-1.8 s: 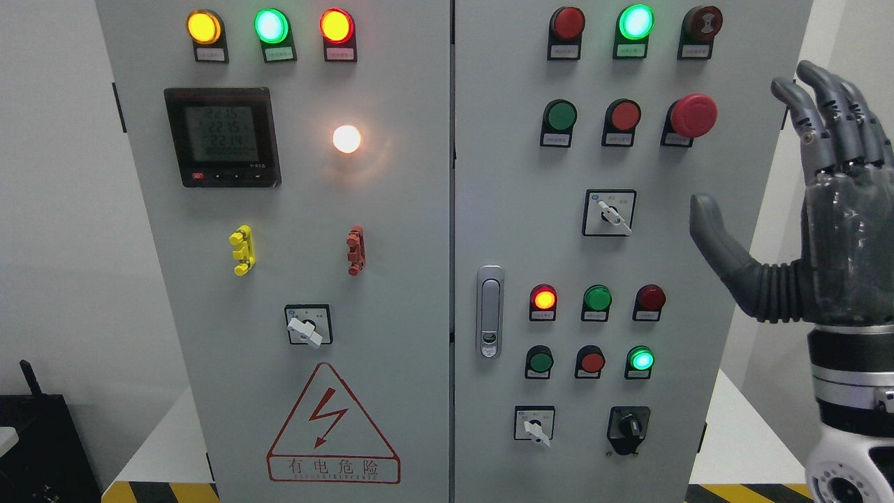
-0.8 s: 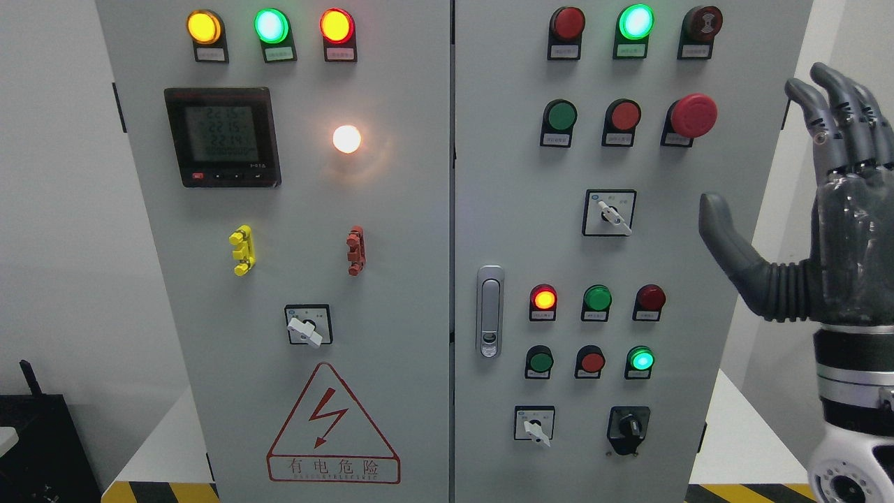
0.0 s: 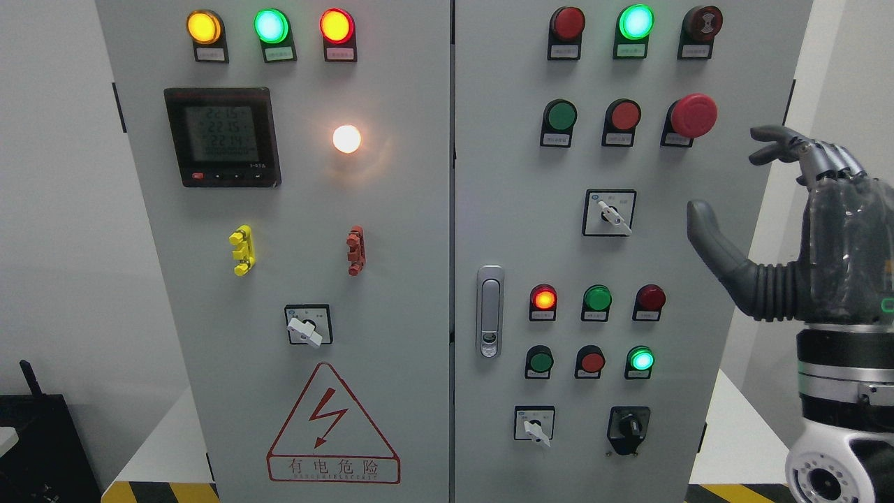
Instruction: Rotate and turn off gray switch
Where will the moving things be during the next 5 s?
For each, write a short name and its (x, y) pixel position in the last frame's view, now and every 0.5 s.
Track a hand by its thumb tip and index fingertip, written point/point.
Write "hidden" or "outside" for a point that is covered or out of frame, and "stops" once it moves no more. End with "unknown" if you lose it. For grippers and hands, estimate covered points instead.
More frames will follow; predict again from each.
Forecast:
gray robot hand: (696, 203)/(751, 133) (684, 207)/(721, 182) (661, 218)/(693, 217) (637, 218)/(673, 221) (613, 218)/(654, 225) (599, 224)/(640, 221) (599, 223)/(638, 220) (598, 221)/(635, 218) (593, 219)/(631, 217) stops

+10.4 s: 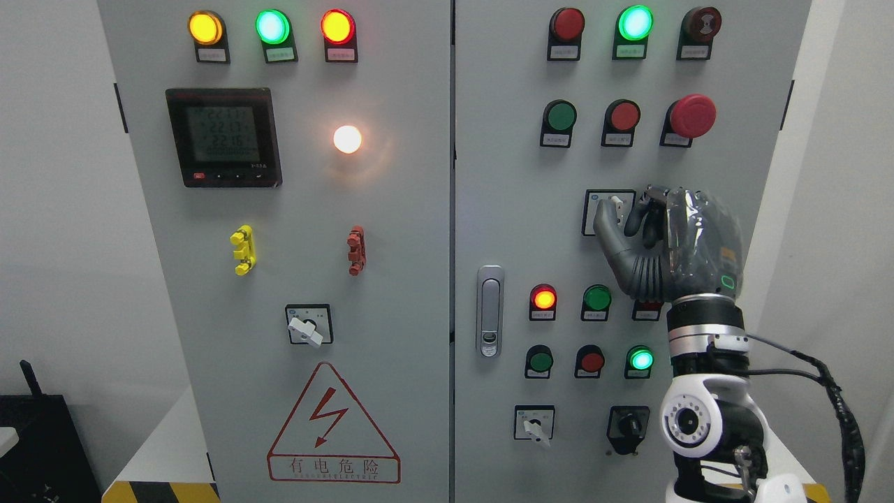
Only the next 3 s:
gray robot hand: (603, 201)/(627, 232) (606, 202)/(629, 233) (612, 201)/(633, 232) (617, 201)/(640, 229) (623, 210)/(648, 224) (641, 245)/(667, 207) (648, 266)/(695, 190)

